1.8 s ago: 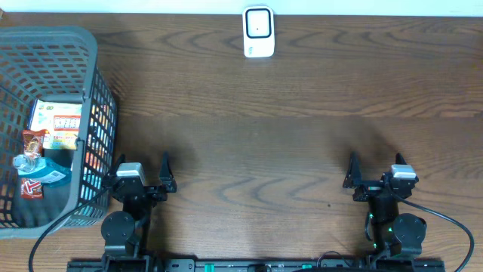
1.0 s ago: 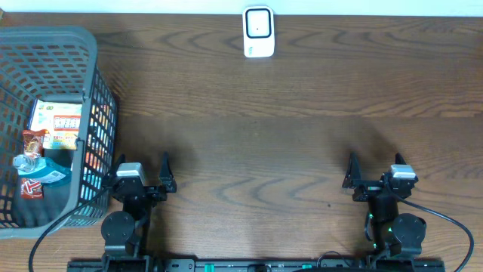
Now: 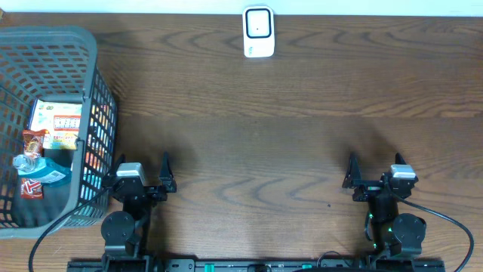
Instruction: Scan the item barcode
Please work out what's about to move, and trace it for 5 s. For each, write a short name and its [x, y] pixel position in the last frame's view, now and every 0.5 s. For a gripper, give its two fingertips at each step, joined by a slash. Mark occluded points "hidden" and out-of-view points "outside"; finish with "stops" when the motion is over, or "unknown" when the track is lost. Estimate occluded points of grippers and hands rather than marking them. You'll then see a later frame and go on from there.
robot's left gripper: [125, 156]/[165, 154] [125, 156]/[165, 154] [127, 163]/[165, 159] [123, 158]/[162, 152] [123, 159]/[162, 153] [120, 157]/[160, 151] [116, 156]/[157, 149] [116, 144]/[159, 139] [125, 141]/[166, 135] [110, 134]/[152, 123] [105, 134]/[147, 121]

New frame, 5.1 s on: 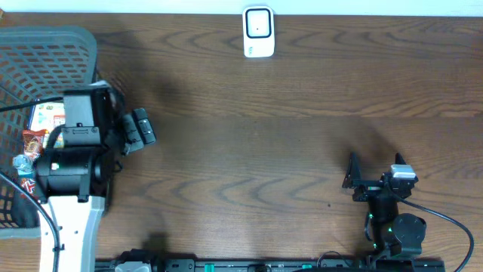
blue mouthwash bottle: [43, 169] hidden hidden [37, 172] [37, 172] [37, 172] [37, 172] [37, 172] [38, 168] [34, 157] [51, 130]
robot's left gripper: [101, 136]/[144, 122] [70, 136]/[113, 114] [66, 131]/[109, 108] [16, 124]/[52, 87] outside/[12, 132] [16, 186]/[28, 145] [15, 191]/[25, 151] [20, 193]/[30, 153] [28, 179]/[32, 160] [33, 174]/[36, 162] outside

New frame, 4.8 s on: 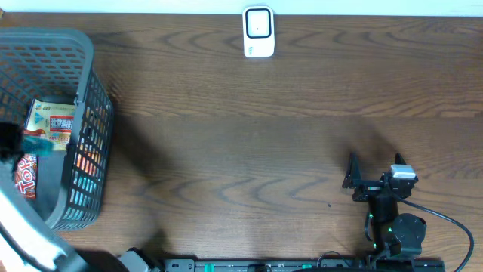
blue mouthwash bottle: [27, 144] [87, 110] [146, 75] [217, 100] [242, 124] stops
robot's left gripper: [9, 153]/[11, 139] [6, 112]/[4, 96] [131, 81]/[136, 69] [211, 103]/[221, 95] [231, 119]/[241, 114] [225, 120]/[246, 111] [215, 99]/[253, 87] [92, 91]/[138, 62] [5, 136]/[39, 89] [15, 156]/[42, 114] [28, 172]/[52, 134]

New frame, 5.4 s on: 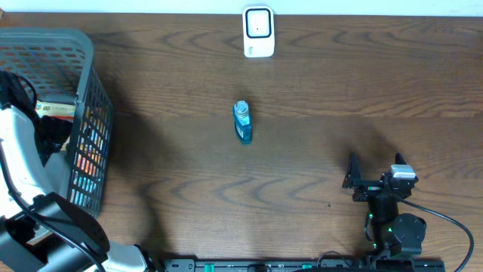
light teal packet: [85, 185] [85, 185] [85, 185] [85, 185] [85, 185] [82, 184] [80, 184] [82, 184] [82, 185] [75, 183] [68, 162]
robot's left gripper: [40, 179]/[62, 143] [54, 187]/[75, 153] [59, 188]/[79, 156] [65, 195]/[87, 165] [75, 198]/[89, 178] [82, 193]/[83, 192] [49, 160]/[52, 157] [52, 199]/[83, 172] [61, 210]/[92, 186] [76, 198]/[78, 197] [42, 162]/[45, 160]

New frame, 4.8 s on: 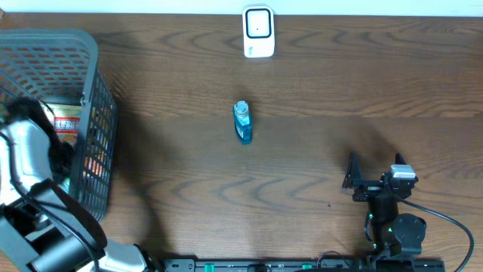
light teal packet: [66, 178] [71, 130] [86, 96] [137, 114] [188, 132] [209, 140] stops
robot's left gripper: [66, 186]/[69, 185] outside [115, 79]/[118, 78] [194, 113]/[197, 112] [197, 139]/[217, 123] [183, 118]/[213, 97] [100, 100]/[140, 72] [32, 140]/[66, 100] [38, 164]/[64, 126] [54, 175]/[76, 140] [72, 179]/[91, 147]

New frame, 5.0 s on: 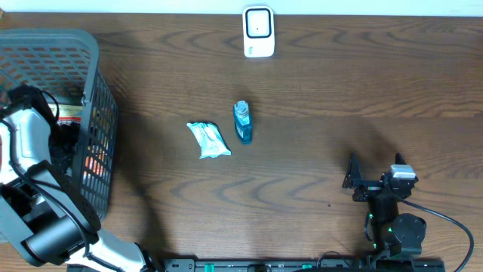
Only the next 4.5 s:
small orange packet: [93, 165] [93, 165] [77, 150] [65, 128] [119, 98] hidden hidden hidden hidden [276, 140]
robot's left gripper: [72, 179]/[91, 147] [85, 180]/[96, 153] [79, 168]/[85, 156] [33, 132]/[37, 116] [134, 89]/[143, 80] [273, 92]/[286, 90] [275, 131]/[289, 132] [268, 137]/[293, 142] [274, 117]/[303, 127] [230, 98]/[270, 105]

